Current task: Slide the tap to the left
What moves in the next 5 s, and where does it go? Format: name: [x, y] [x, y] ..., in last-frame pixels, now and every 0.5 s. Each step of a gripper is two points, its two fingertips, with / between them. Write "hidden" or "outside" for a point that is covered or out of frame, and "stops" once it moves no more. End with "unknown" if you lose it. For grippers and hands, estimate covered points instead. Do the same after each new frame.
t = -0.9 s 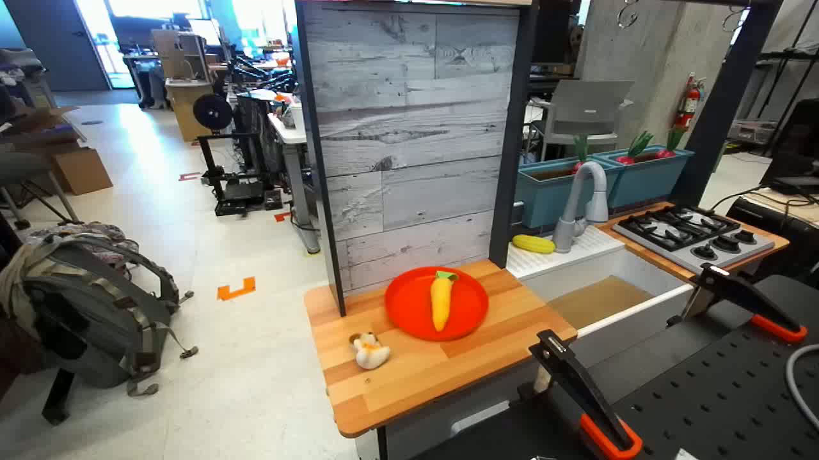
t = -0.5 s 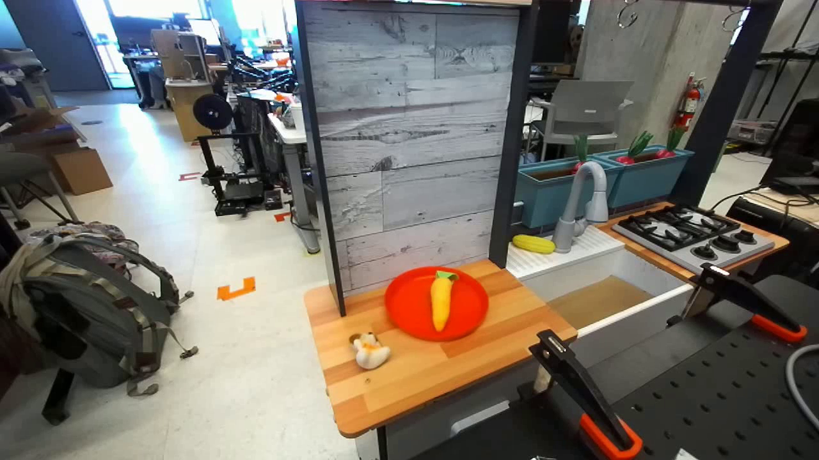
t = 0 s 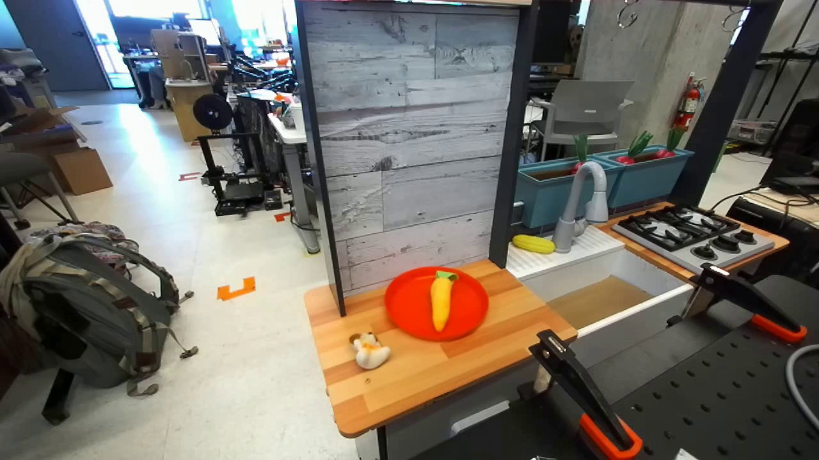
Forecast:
gripper: outside outside outside [793, 18]/outside [699, 49]/[623, 35] [677, 84]/[617, 76] [659, 121]/[607, 117] [641, 159]/[594, 157] [631, 181]/[586, 180] [610, 196]/[587, 196] [603, 199]/[591, 199]

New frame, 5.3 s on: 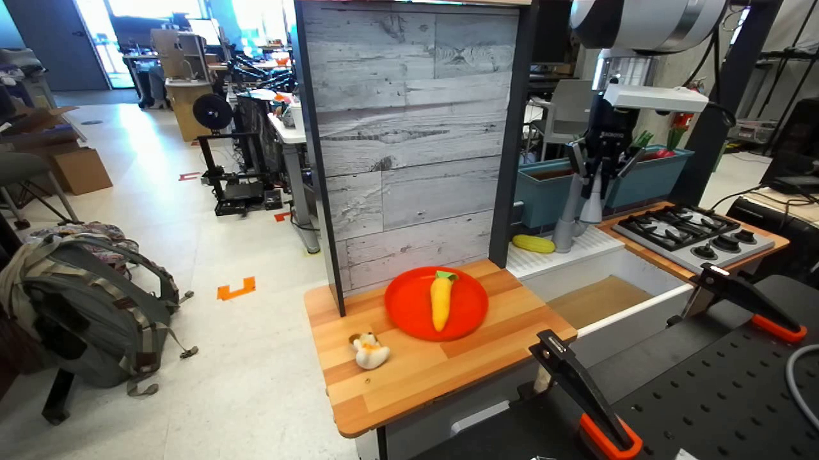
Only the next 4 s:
gray toy tap: [578, 206] [569, 206] [564, 204] stops
gripper: [599, 199]/[587, 199] [576, 197]/[564, 194] [567, 194]/[555, 190] [556, 189]/[540, 183] [530, 162]/[497, 141] [527, 155]/[491, 130] [541, 132]/[506, 104] [592, 143]/[551, 115] [645, 170]/[591, 149]

